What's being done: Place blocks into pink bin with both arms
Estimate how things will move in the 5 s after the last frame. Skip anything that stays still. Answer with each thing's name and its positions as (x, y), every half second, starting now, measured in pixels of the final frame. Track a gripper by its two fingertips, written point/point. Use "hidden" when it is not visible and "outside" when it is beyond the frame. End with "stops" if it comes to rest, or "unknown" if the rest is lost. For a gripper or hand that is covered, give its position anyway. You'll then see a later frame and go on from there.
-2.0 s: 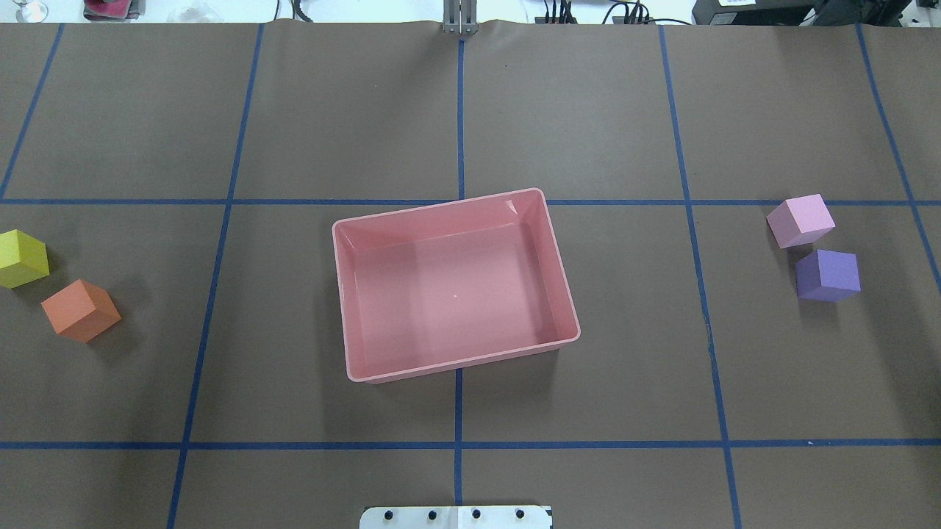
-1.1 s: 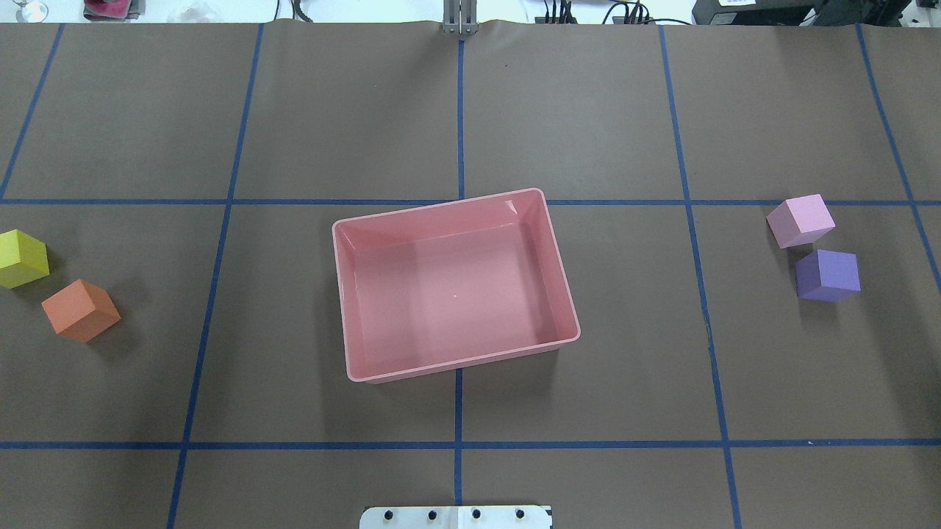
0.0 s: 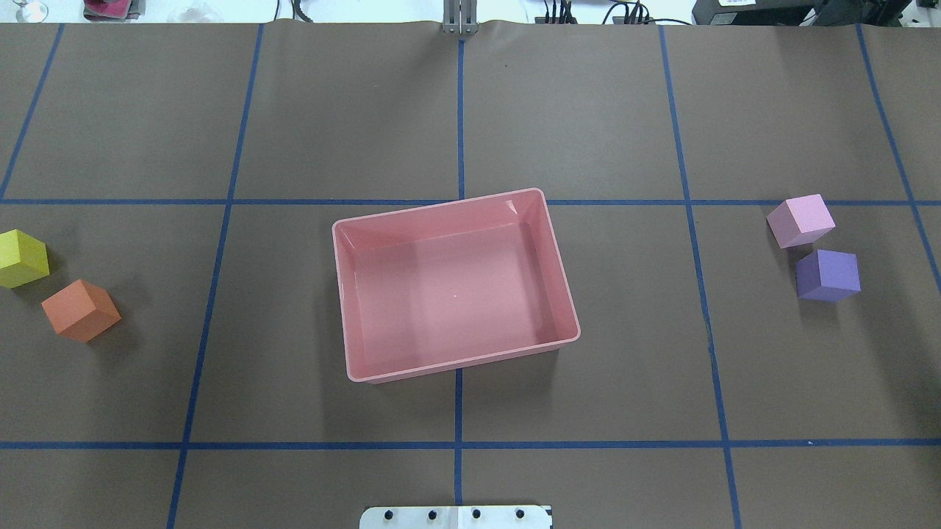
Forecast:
orange block: (81, 312) (81, 312) (81, 312) (81, 312) (81, 312) (76, 311) (54, 295) (92, 237) (163, 189) (222, 189) (256, 193)
robot's left gripper: outside outside/(47, 243) (33, 303)/(95, 278) (37, 318)/(99, 295) (39, 322)/(100, 299) (53, 323)/(95, 307) (24, 301)/(66, 283) (61, 244)/(104, 221) (135, 196)/(174, 164) (196, 199)/(235, 164) (233, 205)/(271, 170)
robot's right gripper: outside outside outside outside outside outside outside (892, 211)/outside (832, 242)/(887, 243) (818, 266)/(873, 265) (812, 280)/(866, 278)

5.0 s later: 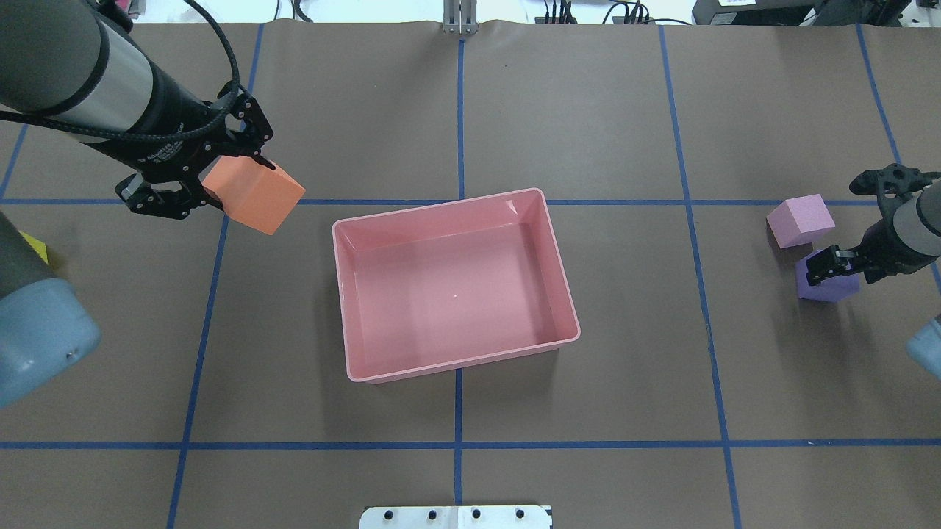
orange block: (254, 193) (341, 220) (428, 247) (488, 266) stops
purple block: (828, 275) (827, 263) (827, 252) (828, 238) (793, 180) (645, 135) (512, 204) (427, 261) (415, 305) (396, 339) (397, 338)
robot's left gripper: (231, 204)/(270, 169) (311, 222)/(349, 188) (425, 249)/(460, 219) (462, 279)/(502, 248) (406, 268)/(470, 240) (182, 193)/(259, 183) (20, 186)/(94, 179) outside/(42, 215) outside/(22, 236) outside/(17, 245) outside/(18, 244)
robot's right gripper: (812, 280)/(866, 278) (806, 283)/(854, 281) (803, 275)/(839, 273) (814, 234)/(848, 236) (790, 159)/(821, 166) (617, 134)/(657, 144) (472, 223)/(515, 226) (407, 266)/(449, 265) (373, 271)/(432, 271) (369, 249)/(437, 251) (413, 195)/(481, 199)

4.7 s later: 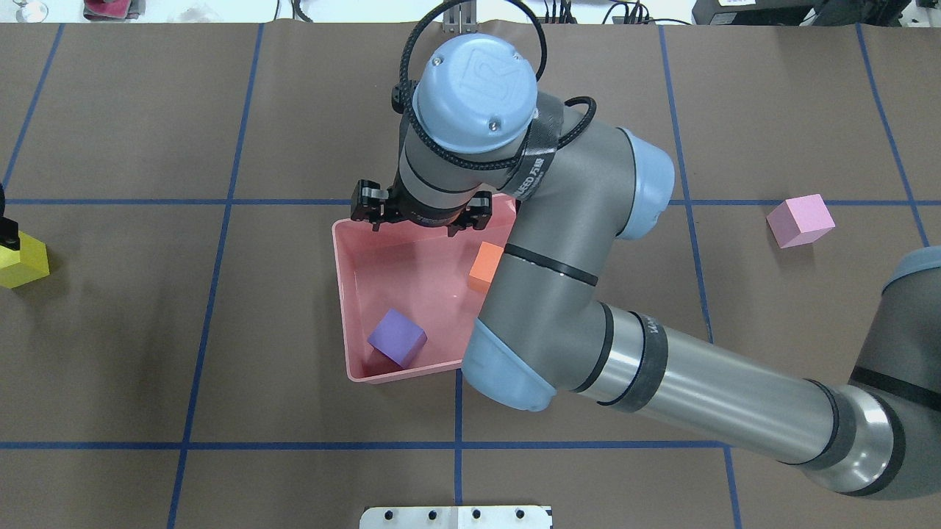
yellow block: (19, 259) (19, 259) (19, 259) (20, 258) (31, 244) (65, 187) (131, 150) (169, 147) (169, 147) (189, 157) (297, 203)
pink block: (800, 220) (800, 220) (800, 220) hidden (800, 220) (800, 220) (800, 220) (800, 220) (800, 220) (794, 224) (808, 202)
robot's left gripper: outside/(14, 247) outside/(27, 235) outside/(28, 237) outside/(38, 245) (5, 259)/(47, 248) (35, 208)/(78, 192) (107, 153)/(154, 133) (148, 156)/(194, 133) (148, 155)/(194, 133) (164, 164)/(209, 141) (282, 226)/(323, 199)
robot's right gripper: (379, 226)/(448, 231) (444, 174)/(511, 179) (511, 153)/(576, 155) (585, 128)/(648, 122) (672, 135)/(733, 122) (753, 155)/(809, 136) (784, 169)/(831, 148) (786, 188)/(831, 173) (779, 208)/(825, 195) (764, 226)/(809, 214) (776, 219)/(806, 211)

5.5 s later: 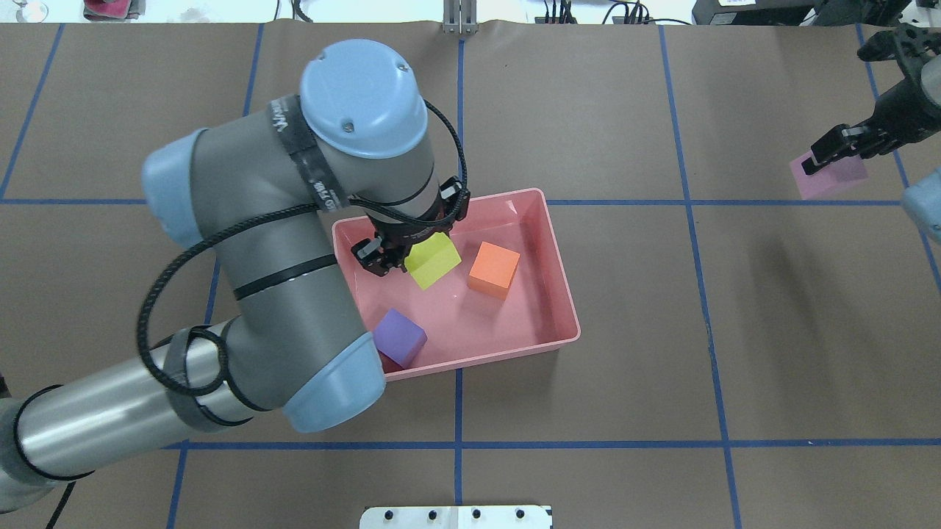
yellow block: (431, 260) (421, 271) (411, 282) (404, 289) stops
pink block: (828, 172) (747, 179) (666, 186) (587, 208) (511, 264) (479, 289) (468, 298) stops
robot's left gripper: (404, 263)/(441, 238) (420, 271)/(470, 239) (366, 255)/(432, 233) (189, 166)/(268, 162) (51, 127)/(135, 132) (13, 146)/(95, 151) outside/(58, 164) outside/(8, 158) outside outside outside
robot's right gripper: (806, 171)/(836, 166) (801, 123)/(832, 123) (699, 124)/(736, 127) (556, 212)/(596, 211) (487, 277)/(527, 274) (433, 273)/(487, 276) (494, 222)/(558, 231) (728, 150)/(793, 142) outside outside outside

